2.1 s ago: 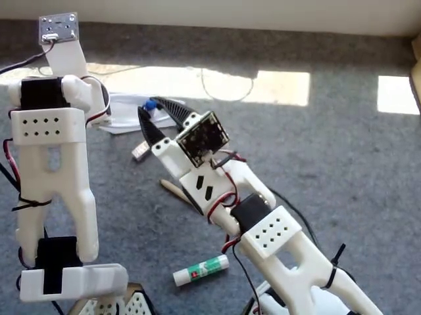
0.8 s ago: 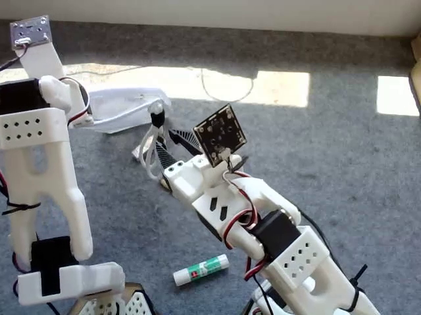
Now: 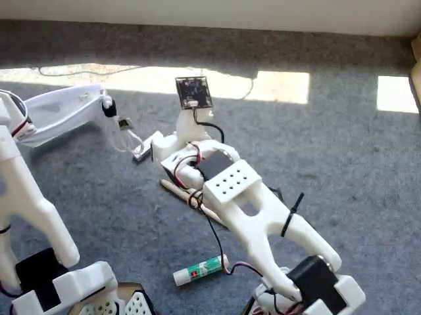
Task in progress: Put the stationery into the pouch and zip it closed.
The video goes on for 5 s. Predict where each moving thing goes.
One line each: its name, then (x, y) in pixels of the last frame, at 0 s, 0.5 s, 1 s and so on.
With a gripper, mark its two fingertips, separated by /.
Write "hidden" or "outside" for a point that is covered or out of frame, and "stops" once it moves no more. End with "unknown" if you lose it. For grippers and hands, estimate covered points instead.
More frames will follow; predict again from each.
white mesh zipper pouch: (62, 114) (62, 120) (63, 120) (63, 121) (63, 121) (63, 121) (63, 121) (63, 121) (66, 120) (87, 114) (121, 104)
white rectangular eraser: (147, 146) (147, 146) (147, 146) (147, 146) (149, 147) (149, 149) (149, 152) (152, 156) (158, 162) (167, 143) (187, 125)
left gripper: (28, 140)/(25, 134) (30, 144)/(27, 137) (30, 144)/(27, 137) (30, 144)/(27, 137) (30, 144)/(27, 137) (30, 144)/(27, 137) (30, 144)/(27, 137) (30, 144)/(27, 137) (32, 142)/(30, 136) (53, 134)/(50, 127) (83, 122)/(82, 116)
right gripper: (155, 151)/(171, 144) (147, 146)/(164, 141) (140, 141)/(158, 140) (141, 145)/(159, 146) (143, 146)/(155, 148) (143, 148)/(156, 150) (143, 149)/(156, 152) (146, 154)/(159, 156) (152, 158)/(164, 160) (161, 138)/(173, 139) (181, 120)/(195, 121)

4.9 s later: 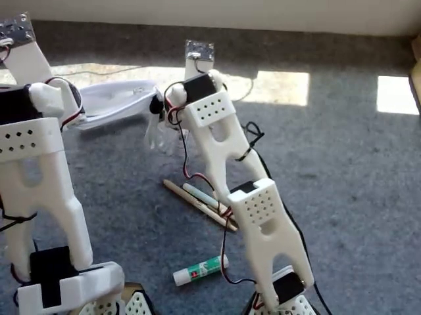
white mesh zipper pouch: (116, 104) (139, 103) (161, 108) (164, 113) stops
white rectangular eraser: (184, 125) (203, 125) (220, 133) hidden hidden hidden (169, 136) (167, 175) (148, 141) (156, 100) (158, 92)
left gripper: (79, 123)/(78, 116) (99, 121)/(99, 114) (121, 122)/(121, 115) (124, 126)/(124, 119) stops
right gripper: (178, 120)/(191, 121) (196, 121)/(210, 121) (217, 128)/(232, 127) (226, 129)/(243, 125) (195, 126)/(213, 119) (163, 123)/(182, 112) (155, 137)/(175, 123) (155, 179)/(173, 164) (137, 144)/(155, 132) (146, 92)/(163, 86) (147, 83)/(165, 78)

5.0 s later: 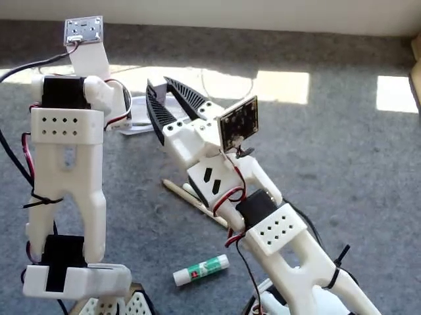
white mesh zipper pouch: (164, 115) (165, 115) (165, 115) (165, 117) (164, 119) (164, 119) (165, 118) (166, 117) (166, 116) (148, 115) (129, 114)
white rectangular eraser: (158, 92) (160, 97) (161, 101) (165, 107) (156, 111) (157, 113) hidden hidden hidden hidden hidden
left gripper: (124, 127)/(124, 120) (125, 127)/(125, 120) (125, 127)/(125, 121) (125, 128)/(125, 121) (125, 128)/(125, 121) (125, 128)/(125, 121) (126, 128)/(126, 121) (126, 128)/(126, 121) (127, 128)/(127, 121) (110, 129)/(109, 122) (91, 129)/(90, 123)
right gripper: (147, 83)/(165, 77) (149, 89)/(166, 81) (151, 95)/(167, 86) (154, 103)/(175, 92) (147, 110)/(163, 99) (149, 115)/(164, 103) (150, 114)/(166, 102) (152, 114)/(168, 100) (153, 114)/(171, 99) (167, 131)/(183, 117) (181, 150)/(196, 137)

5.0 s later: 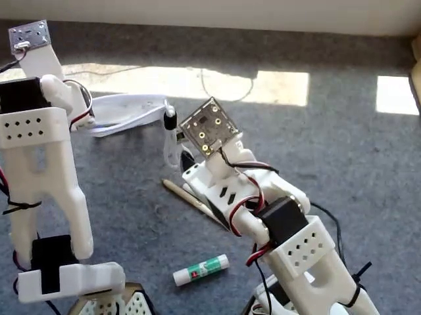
white mesh zipper pouch: (128, 114) (111, 117) (107, 118) (105, 118) (101, 119) (101, 119) (137, 115) (164, 117) (170, 118) stops
blue-capped pen: hidden hidden hidden hidden hidden hidden (137, 123) (154, 126) (158, 127) stops
pastel blue and cream pen: (222, 208) (222, 208) (222, 208) (222, 208) (222, 207) (227, 195) (239, 169) (246, 144) (226, 118) (196, 95) (165, 73)
left gripper: (90, 129)/(89, 123) (74, 136)/(72, 129) (71, 137)/(69, 131) (69, 138)/(67, 131) (65, 138)/(63, 132) (65, 138)/(63, 132) (99, 131)/(98, 125) (124, 130)/(125, 124) (129, 131)/(130, 124) stops
right gripper: (182, 151)/(197, 138) (189, 177)/(203, 165) (192, 193)/(207, 182) (195, 199)/(209, 188) (199, 198)/(207, 190) (205, 179)/(213, 173) (220, 149)/(230, 143) (231, 122)/(241, 119) (212, 101)/(226, 97) (183, 84)/(200, 78) (153, 68)/(173, 60)

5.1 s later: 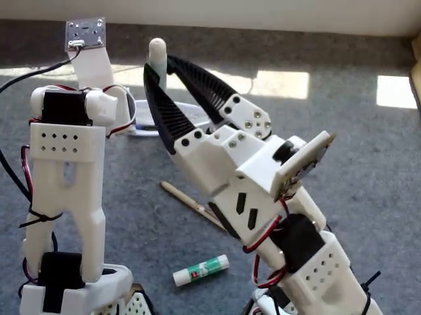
white mesh zipper pouch: (170, 118) (170, 119) (170, 119) (170, 119) (170, 119) (170, 119) (167, 119) (153, 117) (109, 116) (84, 117) (84, 117)
blue-capped pen: (159, 127) (159, 128) (159, 128) (159, 128) (159, 128) (158, 128) (155, 130) (147, 129) hidden hidden hidden
pastel blue and cream pen: (159, 68) (157, 90) (155, 106) (151, 110) (153, 110) hidden hidden hidden hidden hidden hidden
left gripper: (130, 131)/(130, 124) (130, 131)/(130, 124) (130, 131)/(130, 125) (130, 131)/(130, 125) (130, 131)/(130, 125) (129, 131)/(130, 125) (127, 131)/(127, 125) (112, 132)/(112, 125) (73, 136)/(71, 129) (49, 140)/(47, 134) (49, 140)/(47, 134)
right gripper: (147, 64)/(167, 56) (146, 85)/(165, 77) (144, 100)/(161, 93) (141, 106)/(157, 100) (143, 105)/(159, 97) (144, 108)/(162, 93) (150, 119)/(167, 106) (159, 127)/(177, 113) (173, 164)/(191, 151) (173, 196)/(189, 183) (172, 199)/(186, 186)

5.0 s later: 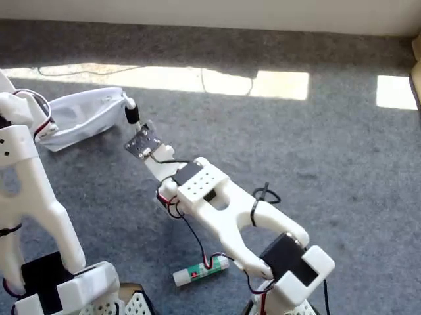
white mesh zipper pouch: (84, 117) (84, 117) (89, 116) (136, 115) (176, 119) stops
beige pen: hidden hidden (208, 204) (240, 179) (253, 164) (247, 131) (201, 89) (180, 68) (172, 82) (169, 93) (166, 103)
left gripper: (49, 140)/(47, 134) (49, 140)/(47, 134) (54, 138)/(51, 132) (98, 131)/(97, 124) (136, 131)/(136, 125) stops
right gripper: (172, 199)/(186, 186) (177, 199)/(184, 190) (186, 190)/(193, 183) (222, 157)/(231, 152) (236, 138)/(246, 133) (231, 110)/(243, 107) (191, 79)/(205, 75) (171, 64)/(187, 59) (164, 76)/(179, 71) (161, 84)/(175, 80) (158, 93)/(171, 89)

